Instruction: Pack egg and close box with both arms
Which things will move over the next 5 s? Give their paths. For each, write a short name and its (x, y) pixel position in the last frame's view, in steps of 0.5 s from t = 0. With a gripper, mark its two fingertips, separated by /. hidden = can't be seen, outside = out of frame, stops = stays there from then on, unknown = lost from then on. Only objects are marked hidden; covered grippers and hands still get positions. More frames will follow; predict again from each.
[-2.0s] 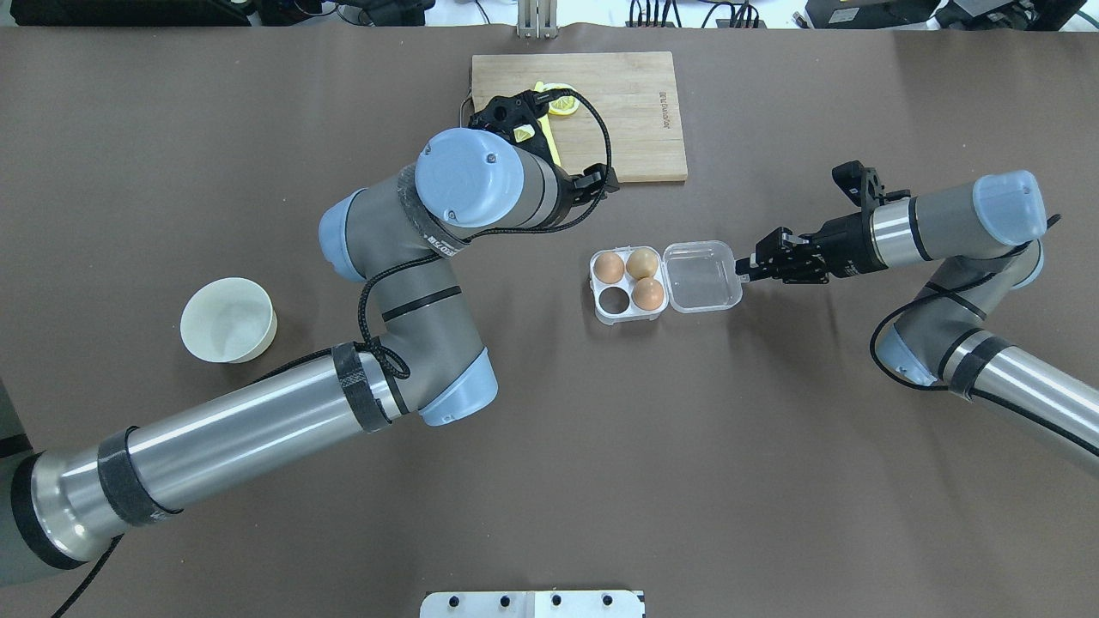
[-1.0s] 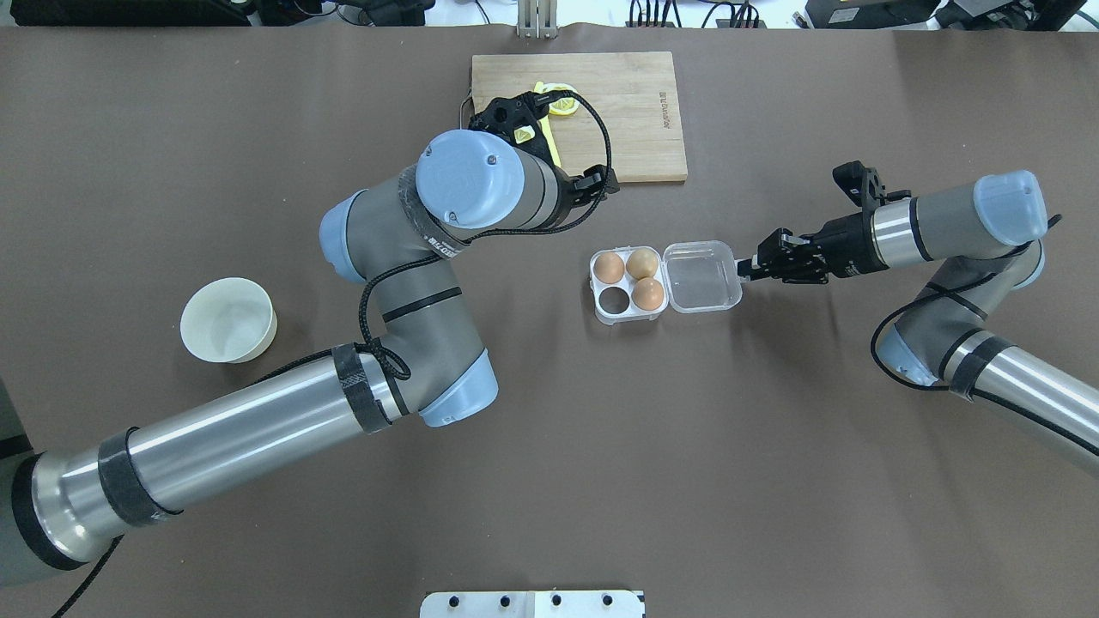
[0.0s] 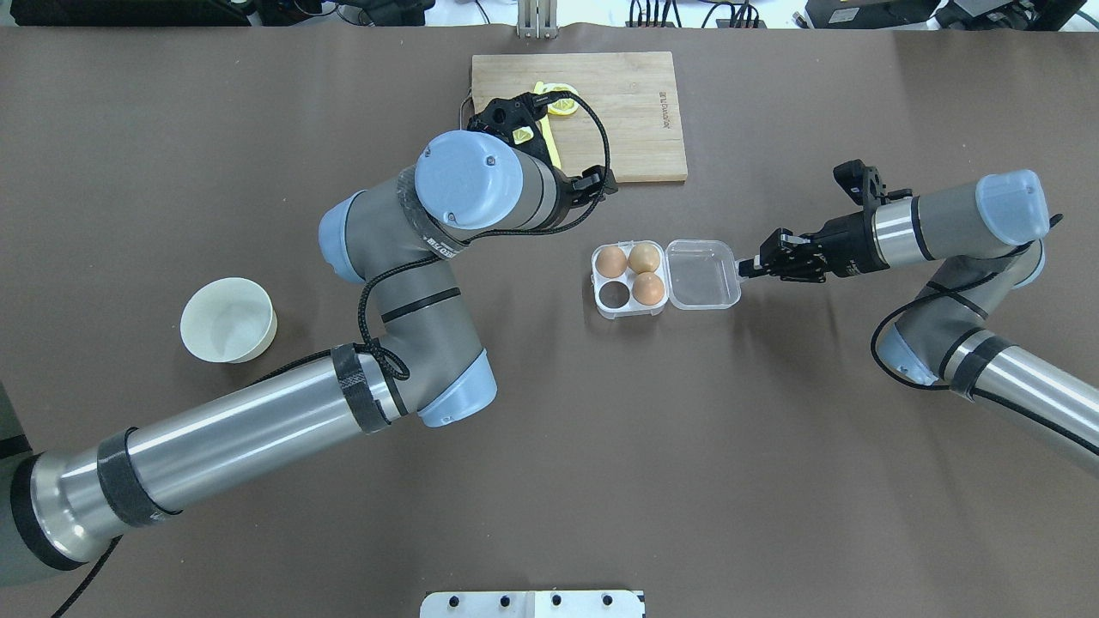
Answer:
clear plastic egg box with hinged lid: (665, 276) (662, 278) (664, 275) (667, 271) (668, 269) (668, 267) (667, 267) (666, 266) (666, 263) (671, 258) (671, 253)
robot's left gripper: (543, 213)/(601, 192) (539, 217)/(593, 197) (561, 214)/(572, 210) (564, 226)/(564, 226) (568, 255)/(568, 255) (574, 274)/(574, 274) (581, 272)/(581, 272) (585, 270)/(585, 270) (588, 269)/(588, 269) stops
robot's right gripper: (739, 269)/(739, 269) (737, 265)/(737, 266) (740, 257)/(741, 257) (745, 248)/(745, 249) (744, 245)/(745, 245) (742, 242)/(743, 243) (741, 240)/(741, 241) (739, 238)/(740, 239) (737, 234)/(738, 234) (734, 224)/(735, 225) (728, 218)/(729, 218)

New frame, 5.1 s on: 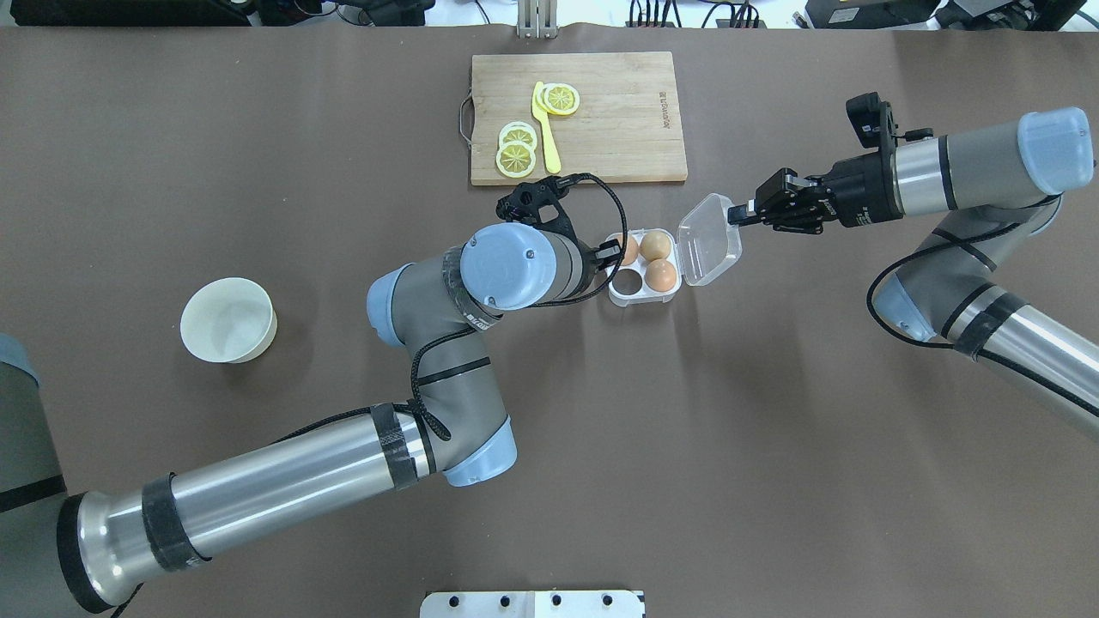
clear plastic egg box with hinged lid: (671, 252) (671, 252) (670, 253) (669, 256) (664, 258) (660, 261) (658, 262) stops
robot's right gripper: (727, 217)/(727, 217) (723, 214)/(723, 214) (722, 216)/(723, 216) (719, 223)/(719, 223) (707, 224)/(707, 224) (684, 225)/(685, 225) (674, 229)/(674, 230) (666, 230)/(667, 231) (664, 232)/(665, 232) (657, 235)/(658, 236) (650, 234)/(656, 238)

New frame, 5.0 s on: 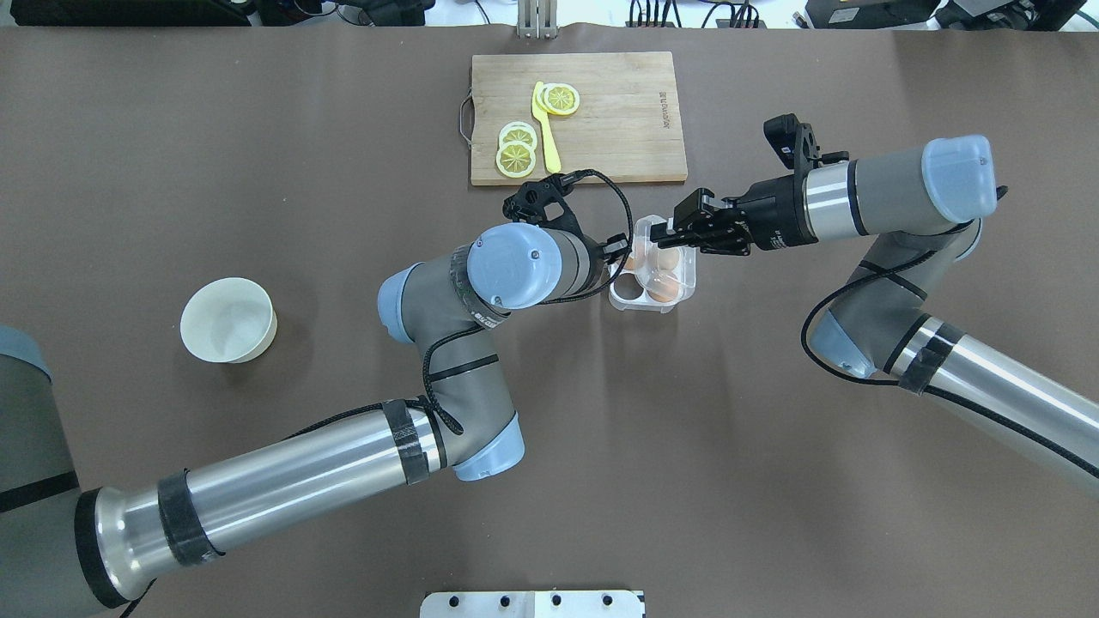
robot's left gripper: (605, 260)/(605, 260) (605, 258)/(605, 258) (579, 227)/(579, 227) (512, 213)/(542, 198) (391, 182)/(451, 153) (216, 116)/(291, 94) outside/(47, 71) outside outside outside outside
robot's right gripper: (650, 234)/(656, 238) (648, 232)/(659, 241) (638, 225)/(655, 240) (622, 203)/(660, 238) (708, 174)/(745, 211) (887, 163)/(929, 182) (1040, 191)/outside outside outside outside outside

